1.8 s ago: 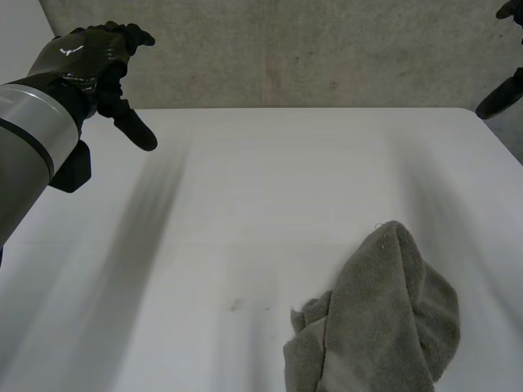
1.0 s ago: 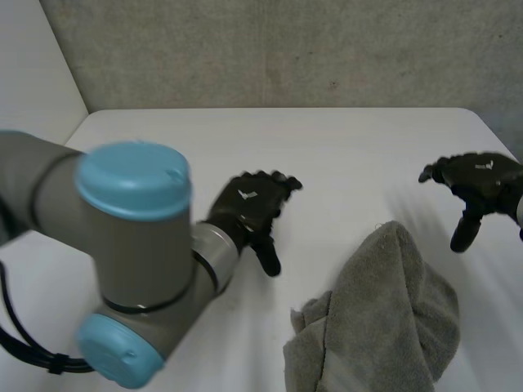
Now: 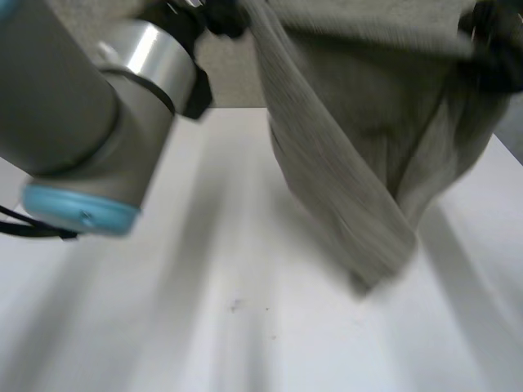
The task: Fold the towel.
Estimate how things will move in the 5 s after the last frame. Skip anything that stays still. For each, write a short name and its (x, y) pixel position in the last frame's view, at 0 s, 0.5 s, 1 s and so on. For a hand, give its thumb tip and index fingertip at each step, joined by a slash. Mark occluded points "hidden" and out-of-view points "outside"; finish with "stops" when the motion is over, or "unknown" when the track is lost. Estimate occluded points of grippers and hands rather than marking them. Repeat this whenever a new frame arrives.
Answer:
grey towel: (372, 127) (323, 237) (327, 263) (327, 263) (327, 263) (329, 263) (331, 263) (315, 243) (293, 221) (297, 233) (291, 234)
left hand: (239, 31)/(244, 18) (235, 236)/(253, 214) (226, 280)/(254, 193) (211, 244)/(251, 189) (207, 251)/(249, 207) (206, 272)/(252, 230) (208, 289)/(253, 250) (177, 234)/(208, 207) (122, 158)/(138, 140) (113, 169)/(127, 155) (115, 175)/(130, 160)
right hand: (484, 82)/(463, 37) (387, 307)/(344, 266) (412, 250)/(382, 191) (443, 325)/(408, 269) (442, 328)/(408, 270) (440, 330)/(407, 272) (440, 330)/(405, 272) (423, 329)/(389, 261) (391, 316)/(361, 242) (385, 324)/(357, 263) (398, 330)/(366, 279)

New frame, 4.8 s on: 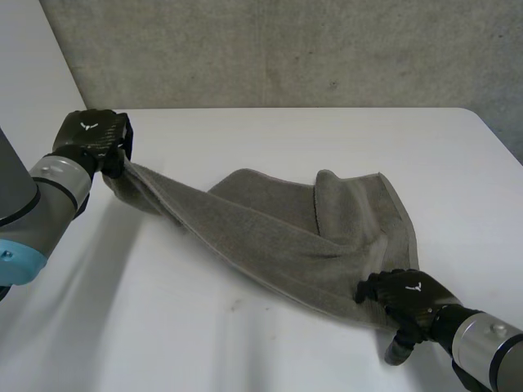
grey towel: (296, 234) (283, 234) (271, 233) (249, 164) (247, 183) (253, 191) (255, 193) (255, 192) (259, 194) (272, 218) (263, 206)
left hand: (114, 173)/(129, 158) (117, 177)/(130, 161) (120, 181)/(131, 164) (105, 90)/(119, 72) (123, 179)/(135, 163) (106, 196)/(119, 179) (102, 197)/(114, 180) (102, 199)/(114, 182) (101, 212)/(112, 196) (100, 232)/(115, 213) (135, 184)/(146, 156)
right hand: (393, 359)/(359, 299) (405, 286)/(377, 249) (417, 213)/(396, 199) (395, 118)/(379, 103) (376, 221)/(356, 204) (381, 259)/(359, 224) (388, 258)/(367, 225) (393, 240)/(375, 219) (421, 223)/(402, 203) (463, 232)/(439, 214) (414, 189)/(401, 160)

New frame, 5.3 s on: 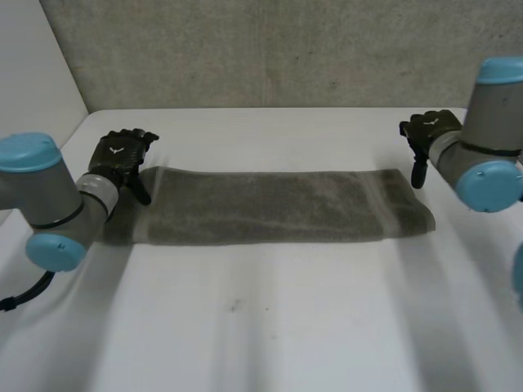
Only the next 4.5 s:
grey towel: (263, 207) (260, 207) (291, 211) (275, 216) (270, 216) (270, 216) (269, 215) (269, 216) (271, 228) (261, 243)
left hand: (147, 202)/(157, 137) (138, 217)/(148, 145) (133, 217)/(140, 141) (135, 222)/(142, 146) (182, 251)/(203, 189) (210, 254)/(237, 206) (194, 235)/(219, 188) (186, 237)/(215, 171) (193, 181)/(213, 93) (205, 182)/(217, 96)
right hand: (417, 185)/(402, 132) (430, 217)/(415, 189) (379, 164)/(361, 137) (286, 216)/(258, 174) (323, 252)/(295, 196) (361, 265)/(336, 202) (351, 258)/(330, 206) (328, 238)/(311, 209) (263, 209)/(239, 177) (277, 247)/(242, 177)

